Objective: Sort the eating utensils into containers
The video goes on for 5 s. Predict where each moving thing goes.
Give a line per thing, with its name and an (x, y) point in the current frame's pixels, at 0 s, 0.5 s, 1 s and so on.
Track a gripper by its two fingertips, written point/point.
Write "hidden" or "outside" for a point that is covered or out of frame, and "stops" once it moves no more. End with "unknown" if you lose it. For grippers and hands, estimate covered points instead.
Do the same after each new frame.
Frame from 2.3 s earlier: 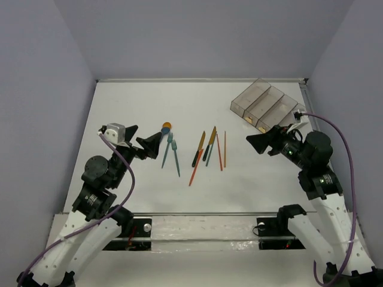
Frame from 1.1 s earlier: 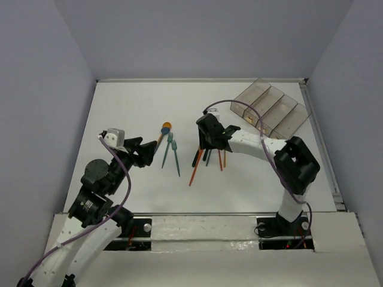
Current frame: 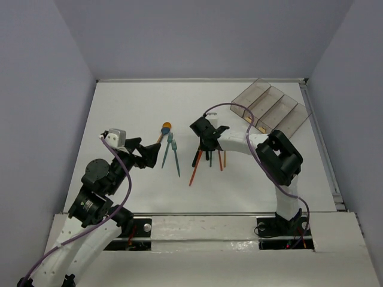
gold knife with dark green handle: (208, 142) (227, 117) (250, 89) (256, 85) (253, 93) (250, 98) stops
gold knife with dark green handle: (199, 149) (199, 149) (199, 149) (199, 149) (199, 149) (199, 149) (199, 149) (198, 149) (197, 147) (199, 140) (218, 108)
left gripper: (141, 138)/(161, 143) (149, 140)/(164, 145) (157, 141)/(171, 148) (166, 142)/(178, 153) (173, 145)/(181, 155) (182, 148)/(188, 157) (190, 151)/(195, 158) (193, 154)/(198, 157) (193, 153)/(196, 155) (195, 146)/(198, 147) (214, 115)/(217, 116)
right gripper: (206, 150)/(209, 150) (223, 126)/(226, 127) (243, 97)/(246, 99) (249, 91)/(252, 93) (247, 91)/(255, 97) (241, 93)/(249, 103) (234, 112)/(240, 122) (229, 131)/(236, 139) (230, 132)/(237, 141) (236, 130)/(244, 142) (250, 131)/(258, 147)

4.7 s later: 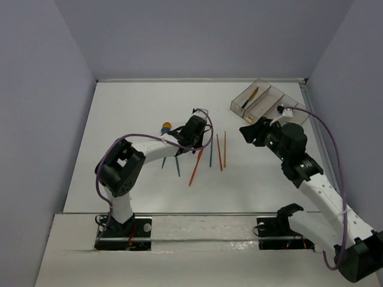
gold knife with dark green handle: (200, 136) (229, 95) (248, 81) (253, 80) (251, 80) (251, 89) (251, 100) stops
left gripper: (196, 142)/(199, 143) (224, 102)/(227, 103) (242, 89)/(245, 90) (248, 87)/(251, 89) (245, 88)/(248, 90) (245, 93)/(248, 96) (243, 91)/(250, 102) (224, 56)/(243, 65) (152, 97)/(176, 103) (138, 140)/(161, 144) (143, 141)/(165, 147)
right gripper: (239, 129)/(248, 142) (254, 133)/(262, 150) (251, 139)/(259, 155) (250, 141)/(259, 158) (249, 141)/(259, 158) (252, 141)/(262, 159) (253, 141)/(262, 159) (243, 142)/(250, 154) (205, 162)/(211, 167) (191, 169)/(198, 170) (195, 168)/(199, 168)

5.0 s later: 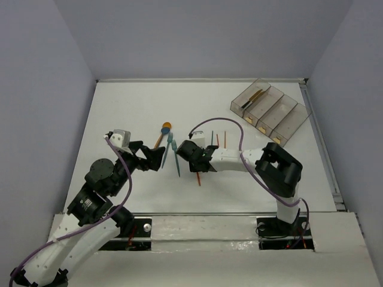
orange plastic knife: (197, 167) (228, 121) (252, 86) (254, 94) (249, 96) stops
yellow-orange chopstick: (225, 149) (225, 149) (225, 149) (225, 149) (225, 149) (225, 149) (225, 149) (227, 149) (229, 144) (266, 104) (270, 98)
right gripper: (195, 169)/(199, 168) (225, 123)/(228, 124) (250, 87)/(253, 89) (253, 88)/(256, 92) (252, 93)/(260, 101) (230, 132)/(238, 135) (223, 150)/(230, 151) (225, 151)/(229, 151) (227, 146)/(231, 146) (263, 106)/(266, 108) (266, 97)/(269, 99)

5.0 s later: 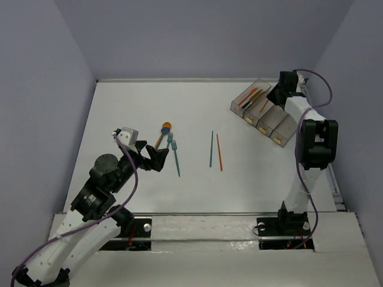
yellow-orange chopstick: (270, 97) (260, 105) stops
red-orange chopstick: (220, 152) (220, 152) (220, 152) (219, 152) (223, 149) (261, 108) (271, 101) (267, 107) (264, 111) stops
teal chopstick: (211, 149) (211, 149) (211, 149) (211, 149) (195, 152) (191, 153) stops
left gripper: (147, 141)/(169, 149) (147, 141)/(169, 149) (146, 141)/(168, 148) (146, 141)/(168, 148) (146, 141)/(168, 148) (146, 141)/(168, 148) (146, 141)/(168, 148) (146, 141)/(168, 148) (145, 141)/(168, 148) (137, 138)/(160, 144) (139, 138)/(162, 145)
right gripper: (266, 97)/(269, 99) (257, 105)/(266, 112) (226, 143)/(234, 145) (217, 157)/(223, 157) (222, 156)/(226, 156) (254, 116)/(257, 117) (262, 102)/(270, 109) (249, 101)/(257, 109) (196, 133)/(202, 142) (190, 156)/(197, 153) (191, 156)/(194, 154)

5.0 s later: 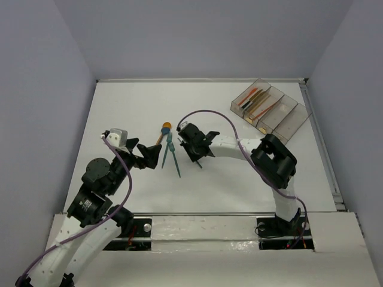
teal chopstick: (190, 153) (235, 122) (270, 99) (262, 108) (260, 106) (260, 106) (260, 106) (260, 106) (260, 106) (260, 106) hidden
teal plastic fork: (175, 159) (175, 159) (175, 159) (175, 159) (175, 159) (175, 159) (176, 159) (190, 156) (260, 117) (277, 115) (278, 122)
teal plastic fork: (166, 150) (166, 150) (166, 150) (166, 150) (166, 150) (166, 150) (153, 153) (141, 154) stops
blue plastic spoon: (160, 142) (160, 142) (160, 142) (160, 142) (160, 142) (160, 142) (155, 141) (149, 138) stops
left gripper: (139, 138)/(162, 145) (138, 138)/(161, 145) (138, 138)/(161, 145) (138, 138)/(160, 145) (131, 138)/(155, 142) (110, 139)/(135, 137) (113, 139)/(138, 138) (115, 139)/(139, 139) (116, 138)/(141, 139) stops
right gripper: (190, 156)/(193, 154) (232, 126)/(235, 126) (264, 102)/(268, 104) (260, 99)/(270, 109) (205, 118)/(211, 126) (170, 153)/(178, 157) (174, 160)/(178, 159) (190, 158)/(193, 157) (256, 120)/(259, 121) (270, 109)/(276, 115) (250, 110)/(261, 117)

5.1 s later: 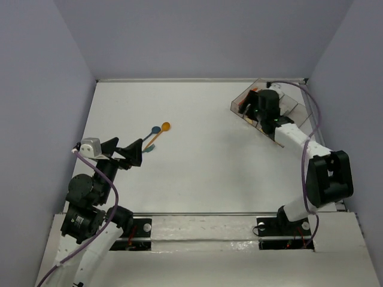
teal plastic fork: (139, 154) (139, 154) hidden hidden (138, 160) (153, 164) (155, 164) (158, 165) (185, 153) (253, 118) (274, 111)
right gripper: (239, 111)/(250, 118) (162, 152)/(173, 153) (129, 151)/(138, 158) (130, 154)/(136, 161) (134, 161)/(137, 163) (150, 168)/(156, 168) (150, 168)/(160, 166) (154, 167)/(161, 163) (183, 154)/(186, 152) (250, 117)/(253, 118) (271, 109)/(274, 112)

